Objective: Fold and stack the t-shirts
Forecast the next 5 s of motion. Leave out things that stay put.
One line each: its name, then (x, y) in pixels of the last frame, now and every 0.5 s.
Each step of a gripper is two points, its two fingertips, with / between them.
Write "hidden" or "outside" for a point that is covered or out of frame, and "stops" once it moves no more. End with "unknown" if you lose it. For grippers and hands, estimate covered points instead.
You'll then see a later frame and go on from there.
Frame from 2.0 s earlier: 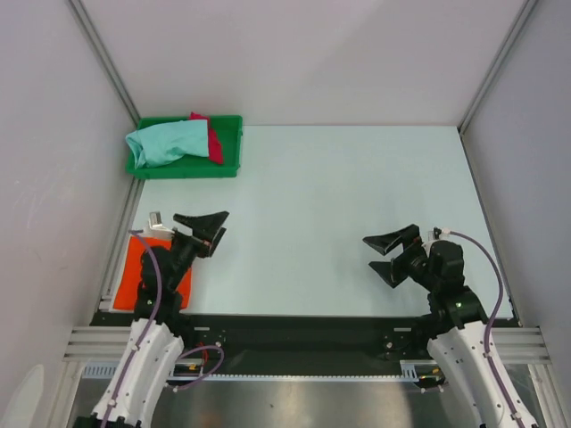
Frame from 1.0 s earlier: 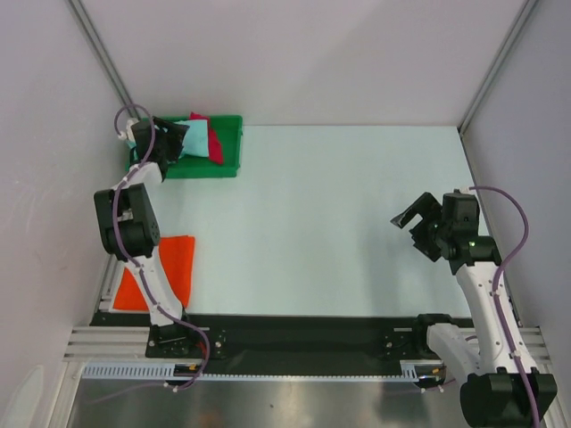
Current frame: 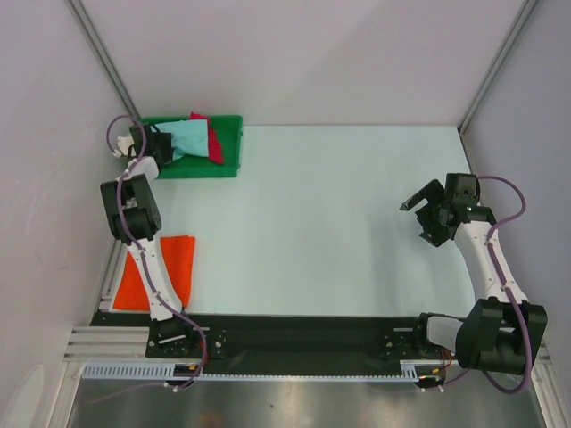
teal t-shirt: (169, 142) (169, 139) (172, 130) (207, 132) (332, 233) (336, 236) (336, 236) (336, 236) (339, 219) (335, 158) (336, 194)
robot's left gripper: (171, 149)/(171, 136) (174, 142)/(174, 142) (165, 111)/(165, 111) (201, 103)/(201, 103) (269, 198)/(287, 190) (284, 241)/(299, 242) (299, 193)/(317, 192) (305, 203)/(316, 201) (313, 190)/(313, 190) (275, 130)/(275, 130) (267, 172)/(267, 172)
robot's right gripper: (403, 209)/(421, 233) (401, 208)/(419, 232) (383, 204)/(405, 224) (375, 211)/(398, 229) (367, 233)/(392, 247) (363, 246)/(381, 254) (361, 223)/(378, 231) (360, 220)/(370, 226) (372, 209)/(372, 209) (429, 148)/(429, 148) (446, 143)/(446, 143)

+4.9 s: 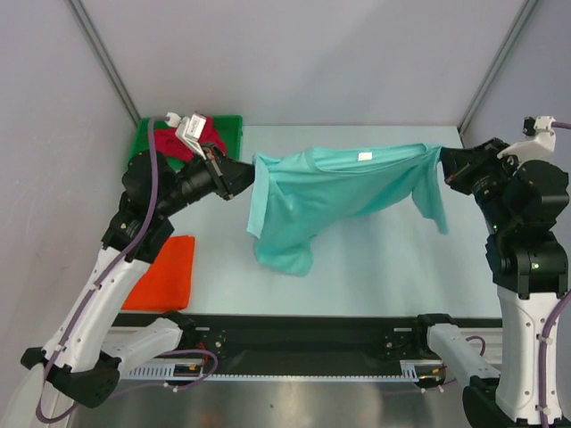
teal t-shirt: (335, 193) (343, 195) (405, 174) (382, 214) (337, 237) (318, 247) (317, 246) (314, 231) (317, 216) stops
robot's left gripper: (264, 168)/(264, 168) (277, 171)/(277, 171) (285, 169)/(285, 169) (291, 190)/(291, 190) (227, 215)/(242, 208) (234, 240)/(252, 235) (259, 253)/(277, 250) (240, 239)/(258, 233) (223, 242)/(244, 235) (216, 268)/(230, 256) (223, 264)/(230, 256)
robot's right gripper: (444, 148)/(444, 148) (414, 103)/(414, 103) (553, 112)/(553, 112) (444, 74)/(444, 74) (354, 129)/(364, 133) (355, 255)/(369, 260) (367, 277)/(378, 286) (368, 219)/(380, 226) (376, 191)/(398, 199) (393, 247)/(401, 254) (393, 268)/(400, 277)

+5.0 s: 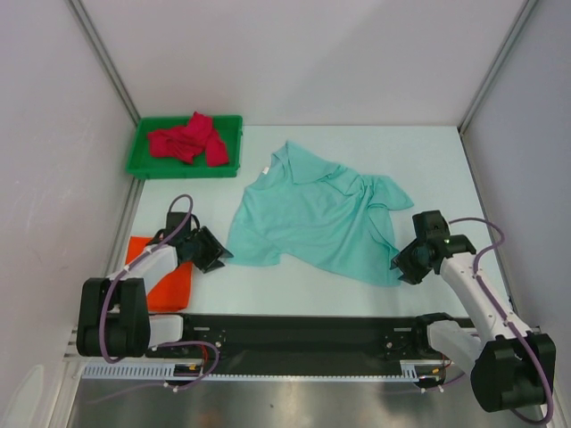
teal t-shirt: (319, 215) (319, 215) (319, 215) (319, 215) (321, 197) (306, 167) (297, 185) (297, 228) (320, 218) (329, 214) (329, 218)
robot's left gripper: (223, 264)/(230, 256) (229, 256)/(229, 256) (229, 255)/(229, 255) (231, 249)/(231, 249) (226, 209)/(226, 209) (206, 83)/(206, 83) (157, 96)/(157, 96) (200, 49)/(200, 49) (272, 100)/(272, 100) (278, 126)/(278, 126) (273, 139)/(273, 139)
robot's right gripper: (393, 268)/(400, 277) (395, 272)/(403, 284) (395, 283)/(403, 294) (396, 280)/(398, 283) (408, 243)/(408, 243) (448, 156)/(448, 156) (535, 167)/(535, 167) (474, 144)/(474, 144) (438, 163)/(438, 163) (431, 161)/(431, 161) (426, 166)/(426, 166)

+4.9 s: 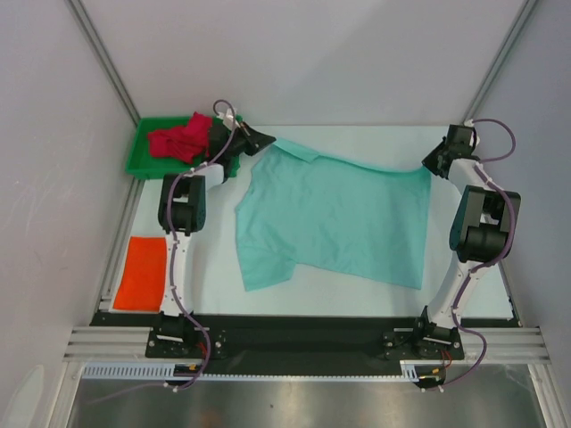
robot's left gripper: (275, 138)/(275, 138) (270, 151)/(270, 151) (264, 177)/(264, 177) (261, 174)/(261, 174) (259, 179)/(259, 179) (256, 182)/(256, 182) (245, 192)/(256, 184) (252, 157)/(262, 153) (255, 169)/(267, 164) (258, 166)/(267, 163) (262, 168)/(262, 168)
robot's right gripper: (427, 165)/(427, 165) (422, 179)/(422, 179) (420, 199)/(420, 199) (427, 202)/(427, 202) (426, 204)/(426, 204) (425, 206)/(425, 206) (418, 209)/(427, 216) (422, 175)/(439, 187) (421, 186)/(438, 198) (421, 190)/(432, 199) (424, 192)/(425, 192)

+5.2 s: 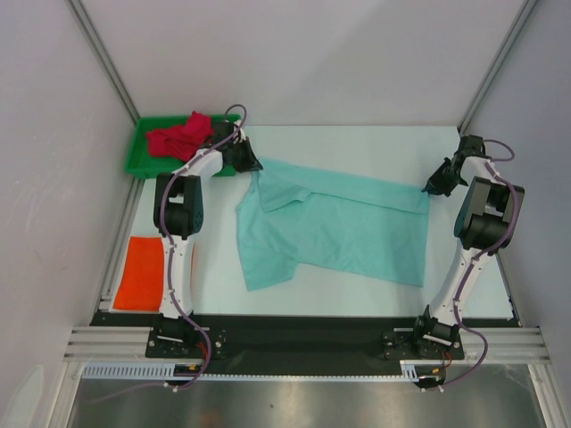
robot's left gripper: (261, 168)/(261, 168) (257, 170)/(260, 169) (251, 164)/(261, 161) (265, 191)/(275, 188) (264, 198)/(277, 194) (259, 212)/(271, 207) (262, 213)/(271, 209) (265, 211)/(272, 207) (268, 207)/(271, 205) (269, 204)/(269, 204) (269, 192)/(269, 192)
robot's right gripper: (425, 192)/(425, 192) (426, 191)/(428, 193) (435, 183)/(447, 193) (406, 196)/(415, 202) (378, 180)/(392, 189) (307, 190)/(313, 196) (306, 193)/(311, 199) (305, 198)/(310, 204) (301, 197)/(305, 202) (302, 201)/(302, 201) (307, 203)/(307, 203)

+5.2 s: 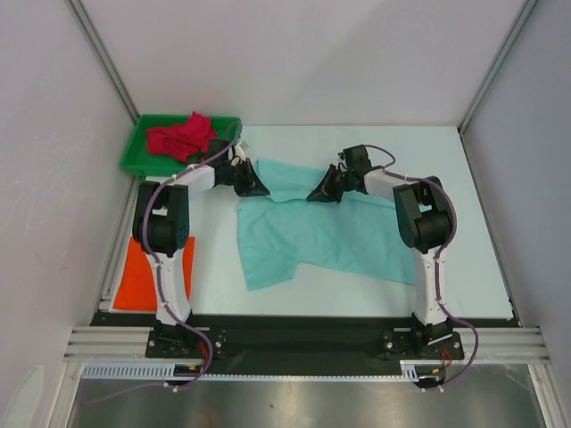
robot's left gripper: (269, 193)/(269, 193) (265, 199)/(265, 199) (262, 203)/(262, 203) (261, 207)/(261, 207) (261, 209)/(261, 209) (253, 215)/(261, 211) (264, 184)/(269, 180) (263, 201)/(268, 198) (269, 170)/(275, 166) stops
robot's right gripper: (309, 199)/(309, 199) (311, 200)/(311, 200) (310, 203)/(310, 203) (310, 206)/(310, 206) (310, 209)/(310, 209) (314, 203)/(316, 205) (303, 183)/(303, 183) (308, 203)/(308, 203) (374, 174)/(380, 181) (398, 179)/(403, 187) (414, 188)/(419, 196)

